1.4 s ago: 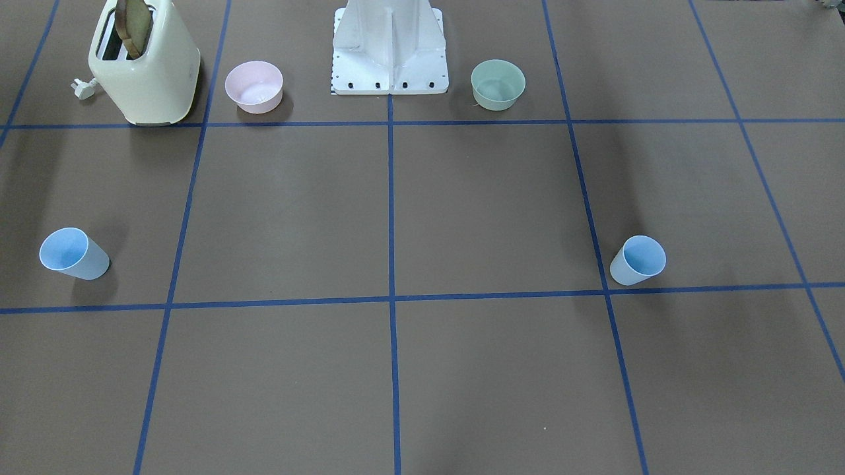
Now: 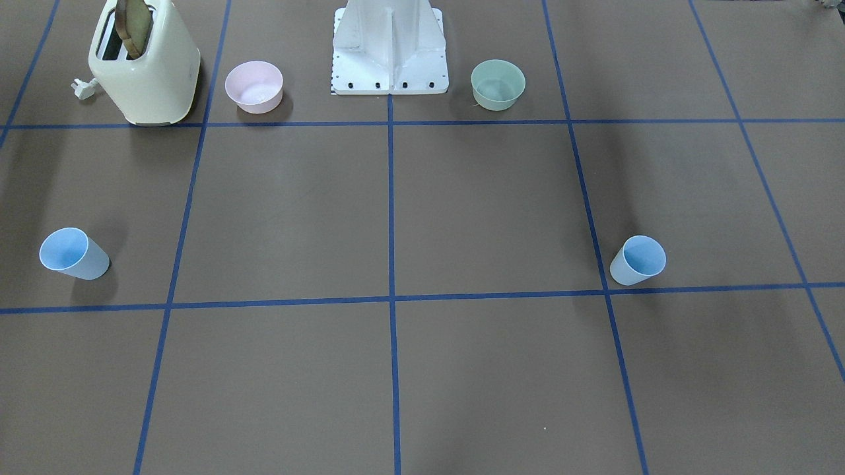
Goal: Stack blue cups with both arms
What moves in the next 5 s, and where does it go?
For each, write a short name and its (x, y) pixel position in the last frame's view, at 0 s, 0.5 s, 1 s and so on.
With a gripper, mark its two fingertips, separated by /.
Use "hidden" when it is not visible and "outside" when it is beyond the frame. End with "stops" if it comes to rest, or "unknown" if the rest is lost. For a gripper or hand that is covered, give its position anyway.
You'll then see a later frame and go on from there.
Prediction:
light blue cup: (638, 260) (638, 260) (638, 260) (638, 260) (638, 260) (638, 260) (633, 259) (620, 255) (548, 236) (475, 217) (439, 211)
robot's left gripper: outside outside outside outside (785, 245)/(734, 226) (701, 260)/(654, 252) (678, 269)/(647, 263) (653, 261)/(652, 261) (602, 245)/(601, 245) (477, 215)/(476, 215) (412, 203)/(411, 203)

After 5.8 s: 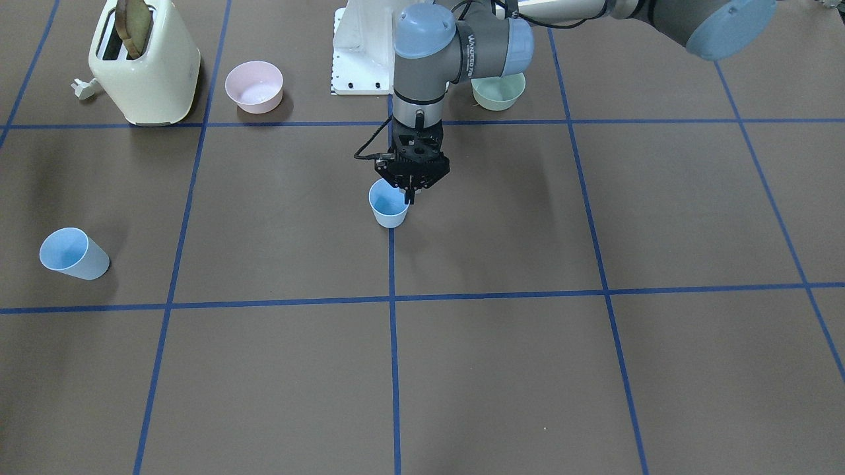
light blue cup: (74, 253) (74, 253) (74, 253) (74, 253) (74, 253) (74, 253) (77, 254) (92, 256) (108, 257) (211, 251) (323, 208)
robot's left gripper: (410, 205)/(409, 205) (414, 203)/(402, 203) (489, 210)/(441, 201) (708, 237)/(648, 223) outside/(837, 228) outside outside outside stops
robot's right gripper: outside outside outside outside (10, 224)/outside (40, 238)/outside (68, 248)/(19, 266) (55, 256)/(49, 258) (80, 261)/(79, 262) (195, 255)/(193, 255) (301, 207)/(299, 207)

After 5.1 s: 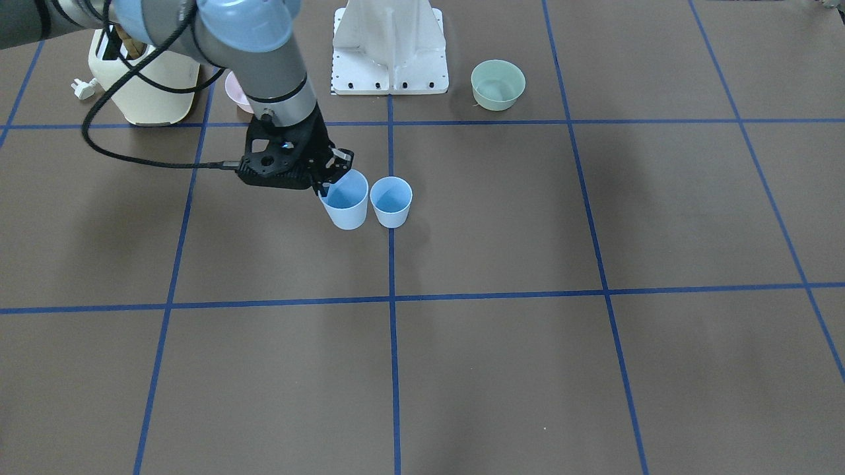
light blue cup: (345, 199) (393, 179) (396, 184) (393, 193) stops
robot's right gripper: (318, 198)/(317, 198) (375, 173)/(374, 173) (378, 176)/(377, 175) (377, 178)/(374, 178) (393, 189)/(358, 184) (345, 222)/(290, 216) (130, 263)/(63, 272) outside outside stops

